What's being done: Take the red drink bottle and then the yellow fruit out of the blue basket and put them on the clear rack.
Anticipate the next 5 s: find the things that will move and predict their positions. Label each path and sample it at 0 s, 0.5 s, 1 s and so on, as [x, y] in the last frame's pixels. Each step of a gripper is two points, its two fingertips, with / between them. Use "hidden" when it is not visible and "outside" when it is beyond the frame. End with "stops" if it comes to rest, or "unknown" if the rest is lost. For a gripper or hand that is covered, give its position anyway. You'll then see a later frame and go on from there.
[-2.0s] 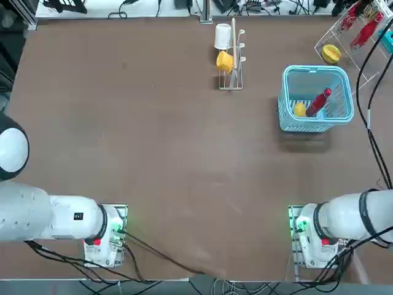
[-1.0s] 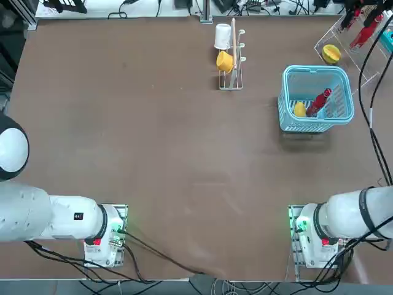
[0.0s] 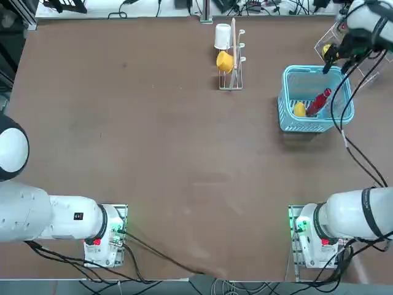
red drink bottle: [318, 103] [318, 103] [318, 103] [318, 103] [318, 103] [323, 97] [339, 75] [360, 63] [386, 61] [392, 61] [389, 53]
right gripper: [325, 72]/[343, 73] [320, 85]/[337, 85] [319, 91]/[336, 92] [319, 94]/[335, 95] [320, 96]/[333, 97] [326, 91]/[336, 92] [344, 64]/[354, 66] [353, 51]/[364, 53] outside outside outside

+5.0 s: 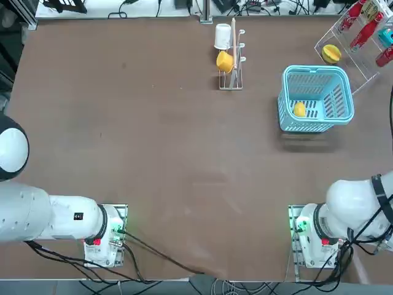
red drink bottle: [389, 53] [386, 49] [382, 49] [380, 51] [377, 52] [375, 53] [375, 52] stops
right gripper: outside outside outside [388, 43]/[391, 47] [386, 44]/[389, 47] [383, 45]/[387, 48] [381, 40]/[391, 44] [385, 32]/[392, 36] [358, 30]/[376, 27] [327, 65]/[345, 64] [305, 93]/[321, 93]

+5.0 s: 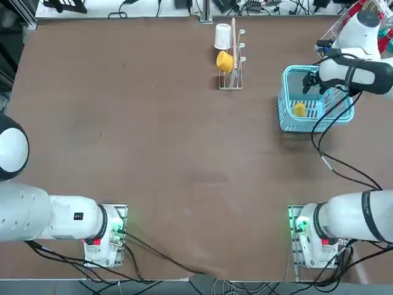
yellow lemon-like fruit: [300, 110] [300, 110] [300, 110] [300, 110] [300, 110] [300, 110] [300, 110] [300, 108] [314, 91] [344, 58] [352, 47]
right gripper: [305, 93]/[321, 93] [294, 104]/[308, 107] [293, 107]/[308, 110] [292, 109]/[307, 112] [292, 110]/[306, 113] [293, 110]/[306, 113] [293, 111]/[305, 113] [294, 108]/[306, 110] [305, 92]/[322, 93] [333, 62]/[354, 59] [341, 53]/[360, 46]

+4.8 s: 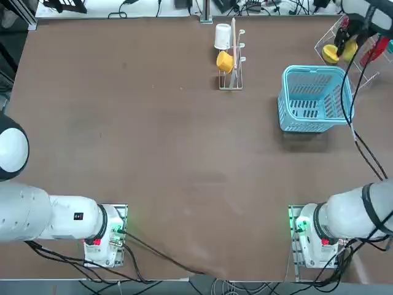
yellow lemon-like fruit: [349, 50] [354, 45] [356, 60] [352, 67] [351, 71] [350, 79] stops
right gripper: [339, 54]/[358, 49] [344, 52]/[361, 43] [347, 67]/[362, 58] [345, 72]/[358, 65] [343, 75]/[358, 69] [341, 74]/[359, 67] [340, 54]/[360, 44] [340, 37]/[361, 30] [341, 21]/[362, 16] [340, 12]/[362, 9] [338, 17]/[362, 16]

